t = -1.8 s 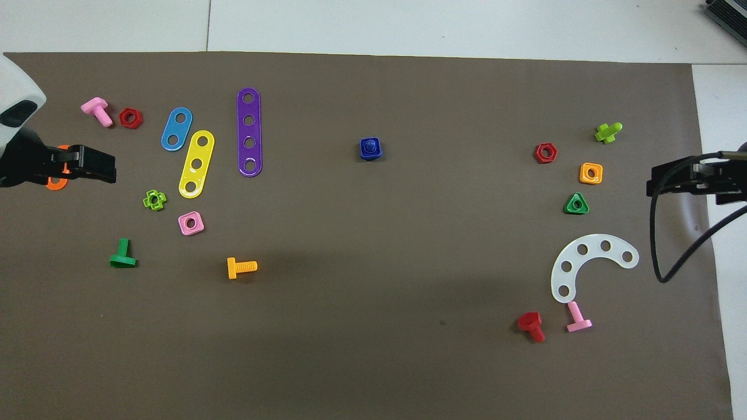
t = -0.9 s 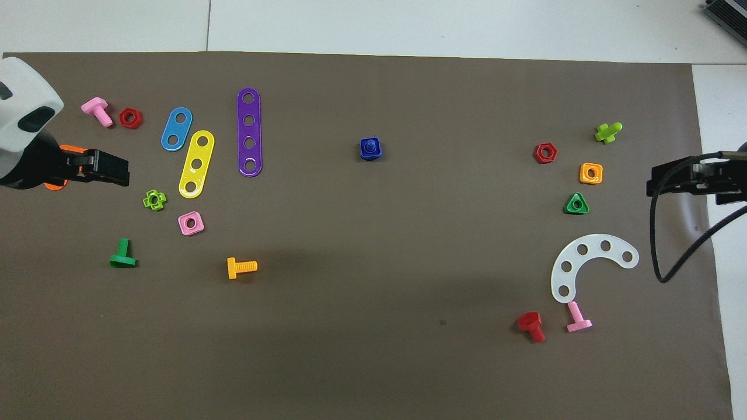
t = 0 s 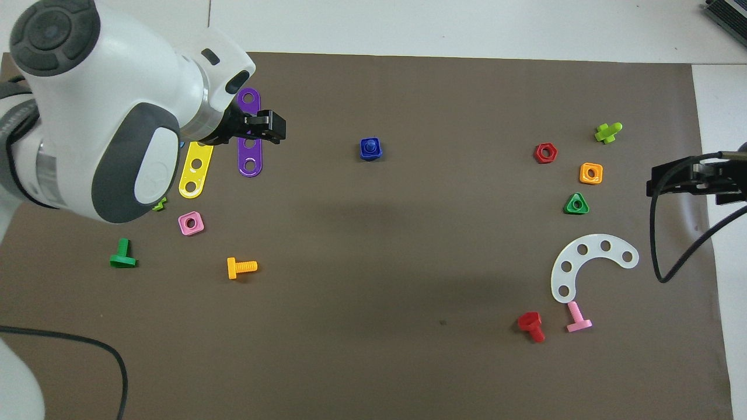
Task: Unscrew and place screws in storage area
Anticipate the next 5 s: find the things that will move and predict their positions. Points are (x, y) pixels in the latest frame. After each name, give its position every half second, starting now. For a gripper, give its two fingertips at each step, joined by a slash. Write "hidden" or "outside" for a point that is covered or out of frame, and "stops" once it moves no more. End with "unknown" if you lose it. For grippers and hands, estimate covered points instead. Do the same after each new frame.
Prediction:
robot's left gripper: (275, 135)/(228, 135) (346, 122)/(303, 124) (377, 121)/(335, 121) (392, 135)/(354, 134) (391, 135)/(354, 134) (390, 138)/(353, 138) (388, 141)/(353, 141) (385, 142)/(354, 142) (382, 143)/(357, 143) (380, 143)/(358, 143) (376, 141)/(355, 142)

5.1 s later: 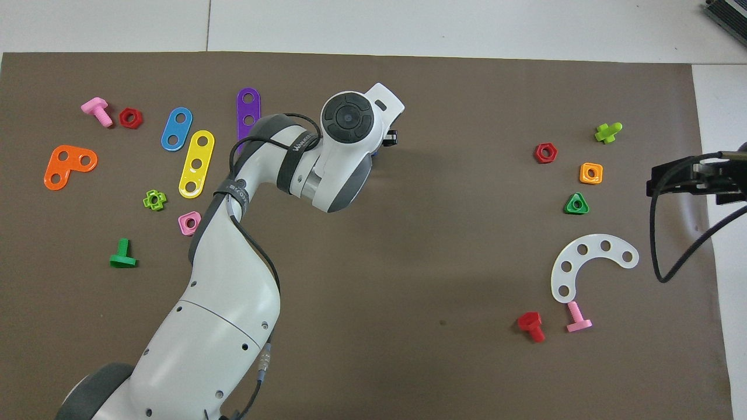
blue square nut: hidden hidden hidden (332, 127) (264, 151) (233, 183) (235, 201) stops
blue triangular-head screw: hidden hidden hidden (364, 147) (364, 147) (364, 147) (364, 147) (364, 147) hidden hidden (454, 114)
robot's left gripper: (376, 141)/(355, 142) (374, 140)/(353, 142) (377, 134)/(355, 137) (339, 117)/(317, 121) (262, 131)/(240, 130) (241, 183)/(220, 180) (243, 190)/(205, 186) (169, 154)/(120, 156) (115, 151)/(59, 156) (81, 157)/(16, 161) (110, 160)/(46, 160)
robot's right gripper: (719, 196)/(653, 188) (719, 196)/(653, 188) (719, 196)/(653, 188) (719, 196)/(653, 188) (717, 185)/(652, 178) (547, 135)/(496, 130) (389, 135)/(348, 136) (386, 132)/(353, 135) (377, 139)/(352, 144) (367, 140)/(359, 141) (418, 107)/(409, 108)

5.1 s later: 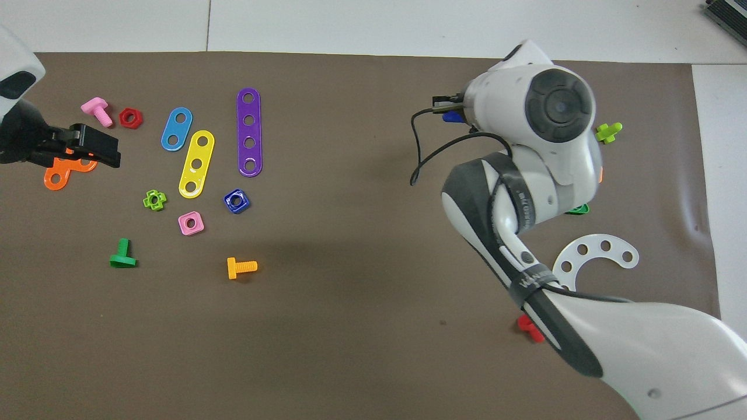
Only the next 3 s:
blue triangular-head screw: (454, 114) (552, 180) (552, 211) hidden (546, 203) stops
robot's right gripper: (462, 102)/(453, 102) (564, 175)/(554, 175) (559, 201)/(550, 201) (559, 195)/(542, 195) (617, 173)/(571, 171) (717, 192)/(656, 181) (726, 205)/(663, 193)

